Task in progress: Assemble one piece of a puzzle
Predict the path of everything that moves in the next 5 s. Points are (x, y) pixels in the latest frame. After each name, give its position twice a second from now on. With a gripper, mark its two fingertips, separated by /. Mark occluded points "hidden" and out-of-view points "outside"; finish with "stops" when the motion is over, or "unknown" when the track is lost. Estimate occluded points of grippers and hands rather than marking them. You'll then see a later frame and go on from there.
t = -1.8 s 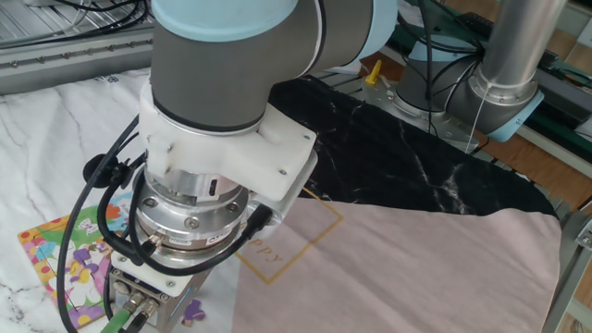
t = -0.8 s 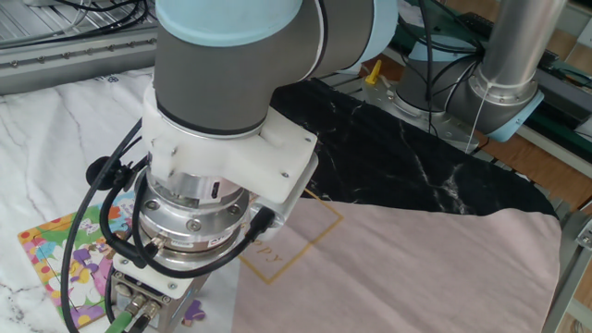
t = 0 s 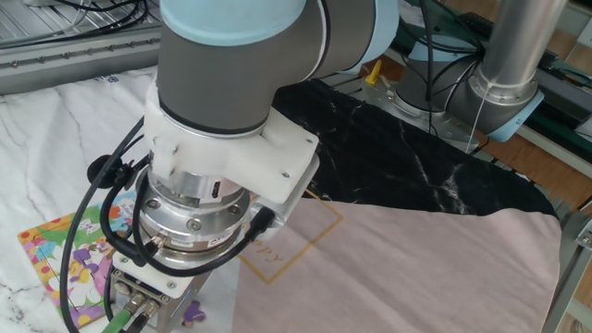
purple and pink puzzle piece: (185, 312) (182, 305) (177, 293) (155, 267) (125, 243) (103, 243) (91, 249) stops
robot gripper: (170, 323)/(186, 304) (166, 316)/(184, 297) (160, 304)/(180, 285) (137, 278)/(161, 258) (106, 250)/(133, 233) (83, 246)/(112, 233) (71, 250)/(102, 240) (70, 256)/(102, 247) (74, 257)/(106, 248) (76, 252)/(108, 251) (75, 244)/(106, 253)

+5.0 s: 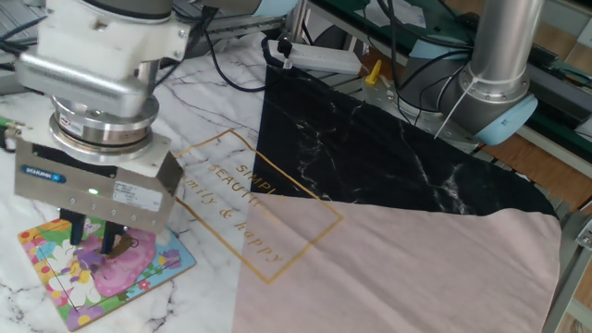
purple and pink puzzle piece: (93, 253) (103, 250) (110, 248) (111, 247) (108, 250) (101, 257) stops
robot gripper: (75, 244)/(106, 253) (94, 240)/(119, 255) (106, 238)/(127, 255) (109, 236)/(128, 253) (107, 237)/(125, 254) (100, 245)/(118, 262) (99, 247)/(119, 264) (100, 242)/(119, 261) (102, 238)/(117, 258) (110, 244)/(124, 261) (114, 256)/(129, 274)

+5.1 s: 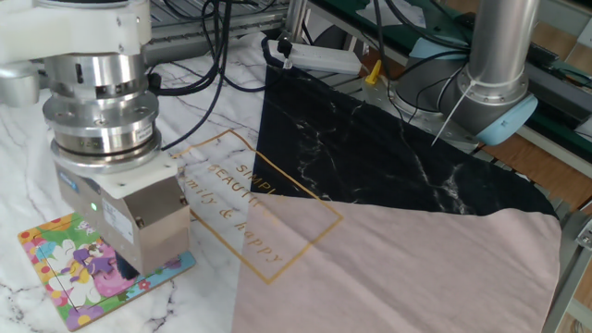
robot gripper: (114, 259)/(130, 277) (111, 267)/(146, 297) (113, 271)/(156, 304) (115, 272)/(158, 304) (113, 273)/(156, 306) (111, 275)/(155, 308) (109, 277)/(152, 309) (107, 275)/(150, 308) (104, 273)/(147, 306) stops

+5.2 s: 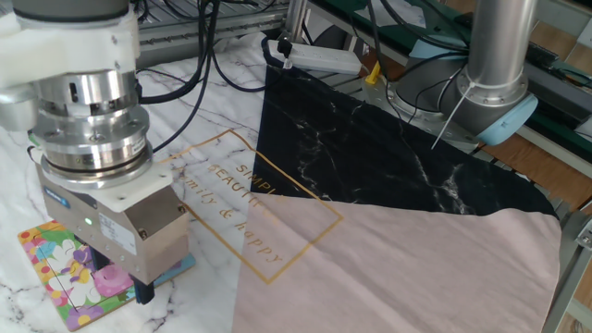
robot gripper: (101, 269)/(144, 302) (104, 245)/(149, 277) (95, 223)/(170, 270) (98, 223)/(173, 269) (94, 229)/(169, 275) (94, 232)/(168, 278) (97, 234)/(168, 279) (97, 235)/(168, 279) (98, 235)/(169, 281) (101, 238)/(171, 283) (106, 242)/(176, 288)

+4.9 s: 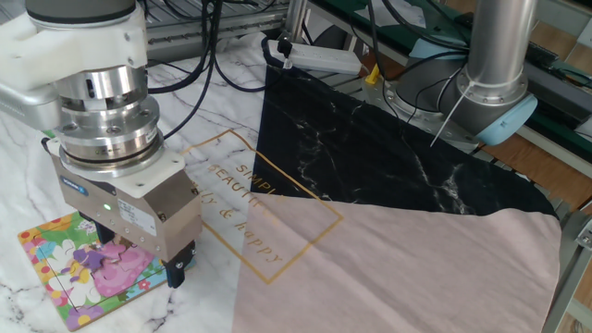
robot gripper: (105, 241)/(176, 287) (108, 245)/(178, 291) (108, 245)/(178, 290) (106, 246)/(177, 292) (104, 263)/(176, 309) (102, 276)/(177, 324) stops

